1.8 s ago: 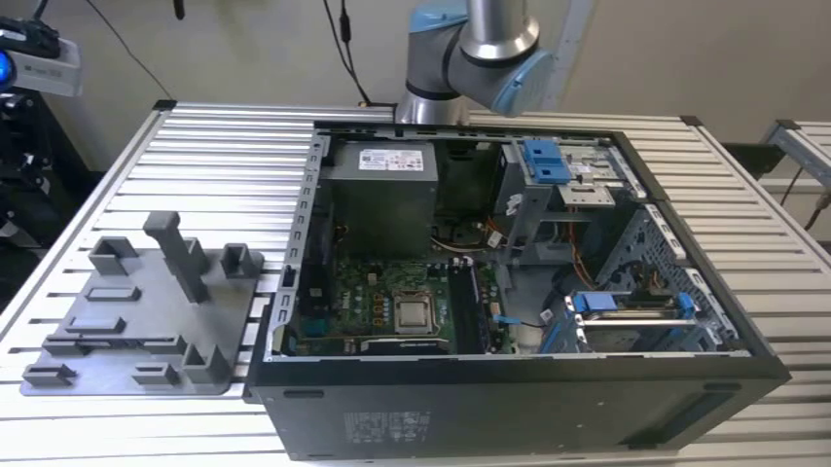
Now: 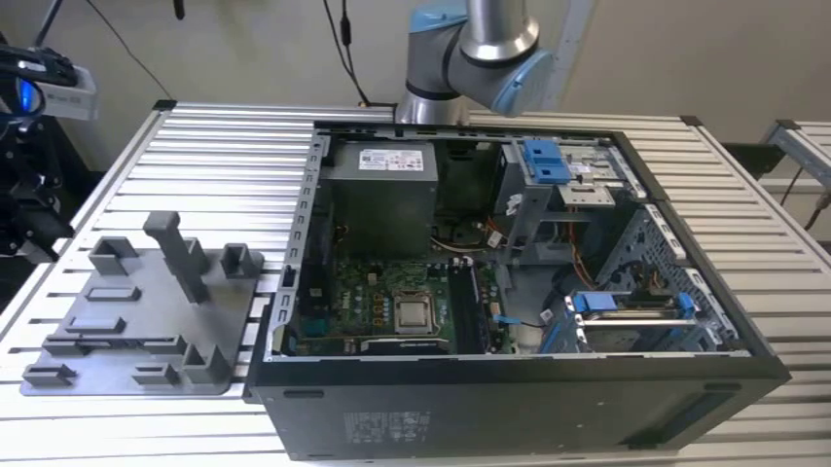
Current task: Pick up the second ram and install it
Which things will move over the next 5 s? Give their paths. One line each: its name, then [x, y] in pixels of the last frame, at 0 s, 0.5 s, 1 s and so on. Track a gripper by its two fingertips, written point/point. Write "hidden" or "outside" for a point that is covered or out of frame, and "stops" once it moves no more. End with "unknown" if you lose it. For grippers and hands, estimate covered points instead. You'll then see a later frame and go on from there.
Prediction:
gripper: [61, 242]/[48, 266] [64, 247]/[52, 271] [68, 251]/[56, 275] [72, 256]/[60, 279] [75, 261]/[64, 285] [78, 267]/[68, 291] [81, 274]/[70, 298] [83, 281]/[73, 305] [86, 287]/[76, 311] [89, 294]/[79, 318] [92, 300]/[83, 323]

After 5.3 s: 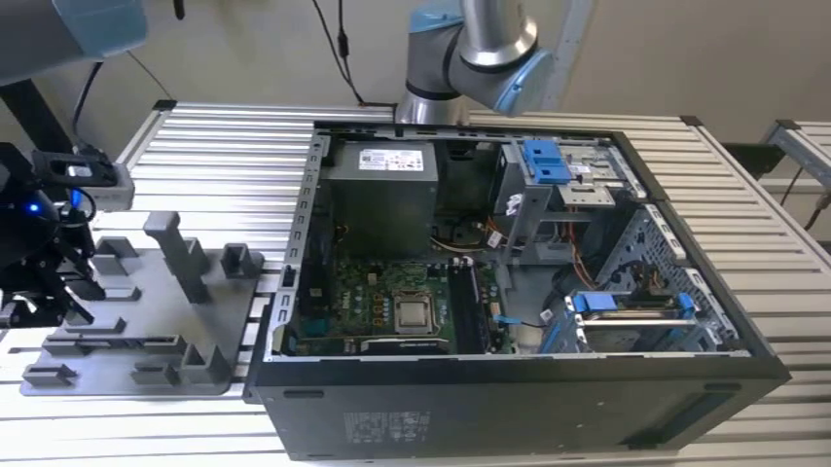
gripper: [94, 303]/[85, 327] [99, 308]/[89, 331] [102, 313]/[94, 336] [107, 317]/[98, 340] [110, 322]/[102, 345] [113, 325]/[105, 348] [113, 329]/[106, 351] [115, 332]/[108, 354] stops

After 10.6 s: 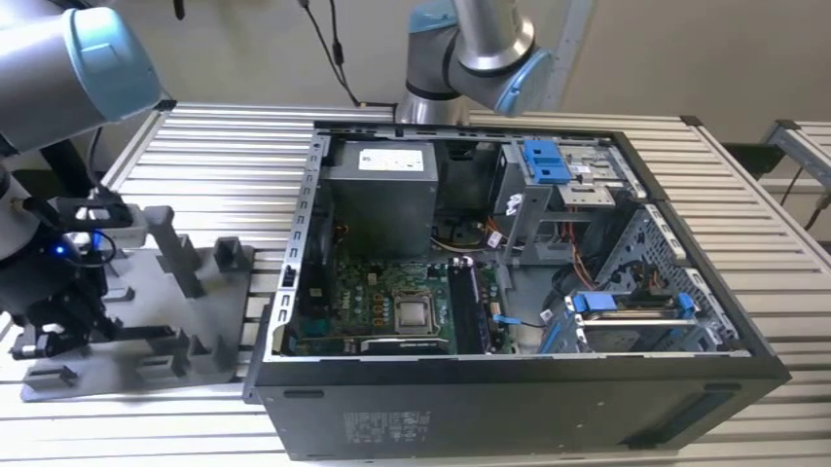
grey RAM stick: [106, 335] [104, 332] [102, 329] [100, 326] [97, 323] [95, 319] [92, 315] [89, 311] [86, 306] [83, 303] [81, 300]
gripper: [108, 339]/[107, 343] [106, 337]/[105, 341] [104, 335]/[103, 338] [102, 332]/[101, 336] [101, 329]/[99, 332] [97, 324]/[96, 328] [93, 320]/[92, 324] [89, 316]/[88, 320] [85, 312]/[84, 316] [82, 308]/[80, 312] [79, 305]/[77, 308]

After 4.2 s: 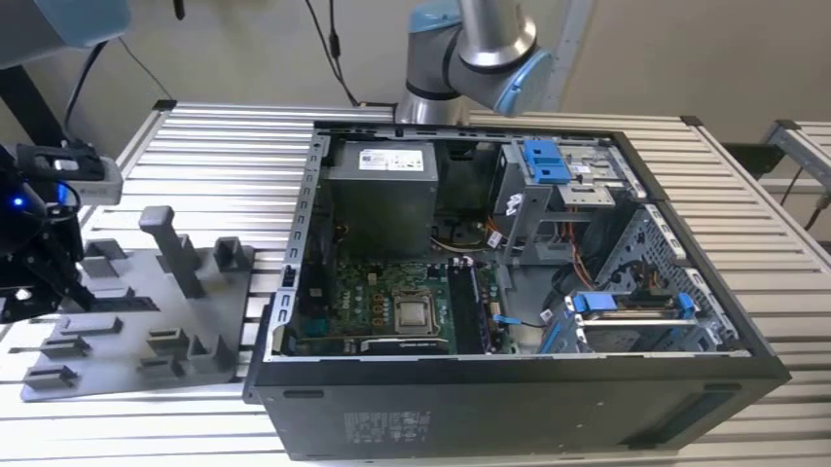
grey RAM stick: [84, 305] [82, 302] [80, 298] [77, 295] [75, 292] [71, 288] [67, 283] [62, 278] [58, 272] [52, 266] [47, 259]
gripper: [84, 310]/[82, 314] [80, 307]/[79, 310] [78, 304]/[76, 307] [75, 301]/[74, 305] [73, 298]/[71, 302] [69, 294]/[67, 298] [65, 289]/[63, 293] [59, 284]/[58, 288] [54, 278]/[52, 282] [47, 271]/[45, 275] [41, 264]/[39, 268]

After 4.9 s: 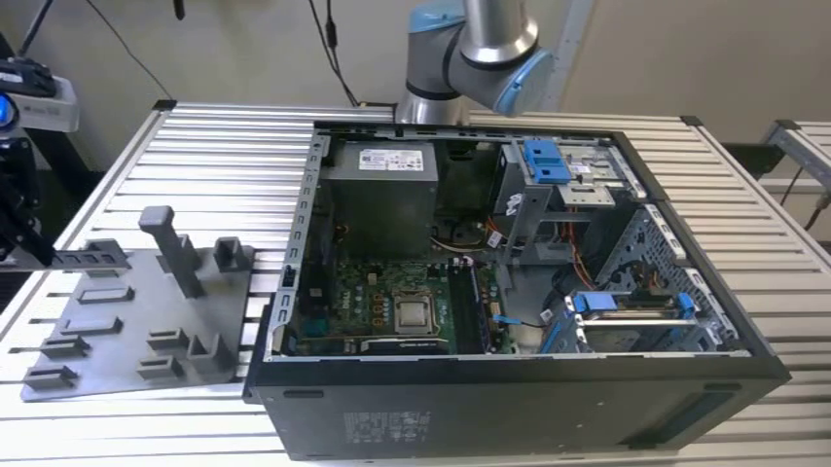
grey RAM stick: [48, 261] [42, 253] [36, 246] [29, 239] [24, 233] [22, 229] [19, 225] [16, 220] [29, 219] [47, 219] [64, 219]
gripper: [42, 266]/[40, 270] [36, 259]/[34, 263] [28, 251]/[26, 255] [21, 243]/[19, 247] [14, 235]/[11, 239] [8, 228]/[5, 232] [4, 225]/[2, 229] [5, 225]/[2, 229] [11, 224]/[9, 229] [28, 224]/[26, 228] [51, 224]/[49, 228]

